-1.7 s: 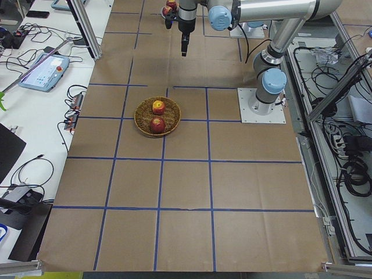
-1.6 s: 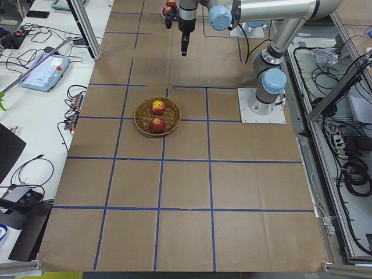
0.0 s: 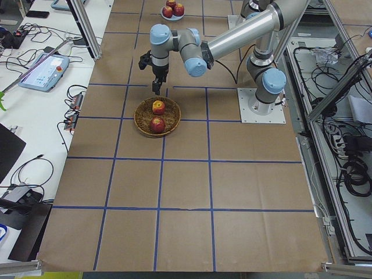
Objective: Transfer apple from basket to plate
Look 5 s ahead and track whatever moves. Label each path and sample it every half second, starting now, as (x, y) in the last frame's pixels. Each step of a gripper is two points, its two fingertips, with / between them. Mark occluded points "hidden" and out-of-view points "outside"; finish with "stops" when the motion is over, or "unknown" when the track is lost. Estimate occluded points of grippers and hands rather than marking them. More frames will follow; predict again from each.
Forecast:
red-yellow apple: (158, 107) (158, 107) (158, 107) (158, 105) (156, 102) (156, 95) (161, 75) (166, 55) stops
robot's left gripper: (159, 92)/(165, 81) (154, 109)/(160, 97) (155, 113)/(160, 101) (156, 116)/(161, 104) (159, 114)/(162, 106) (156, 99)/(158, 91) (165, 69)/(165, 63) (168, 60)/(169, 54) (170, 59)/(170, 54) (170, 60)/(171, 54) (168, 54)/(169, 45)

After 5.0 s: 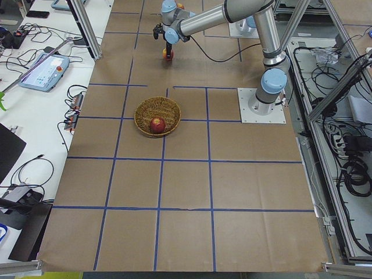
red-yellow apple: (168, 54) (168, 54) (168, 54) (168, 54) (168, 54) (168, 54) (168, 54) (166, 46) (163, 30) (160, 17) hidden
robot's left gripper: (169, 55)/(169, 46) (167, 45)/(169, 36) (174, 44)/(175, 33) (179, 42)/(181, 31) (180, 44)/(181, 33) stops
robot's right gripper: outside outside (172, 1)/outside (164, 24)/(166, 15) (164, 46)/(165, 37) (167, 55)/(168, 46) (168, 60)/(169, 51) (167, 60)/(168, 53) (164, 48)/(164, 42) (159, 20)/(160, 14) outside

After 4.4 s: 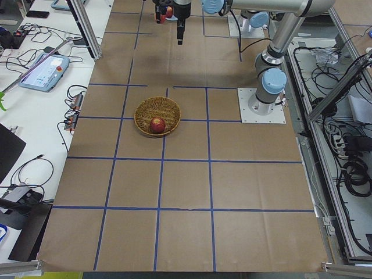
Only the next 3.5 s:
robot's right gripper: (160, 26)/(160, 21) (161, 1)/outside outside (173, 4)/outside (173, 5)/(172, 0) (172, 3)/outside outside outside

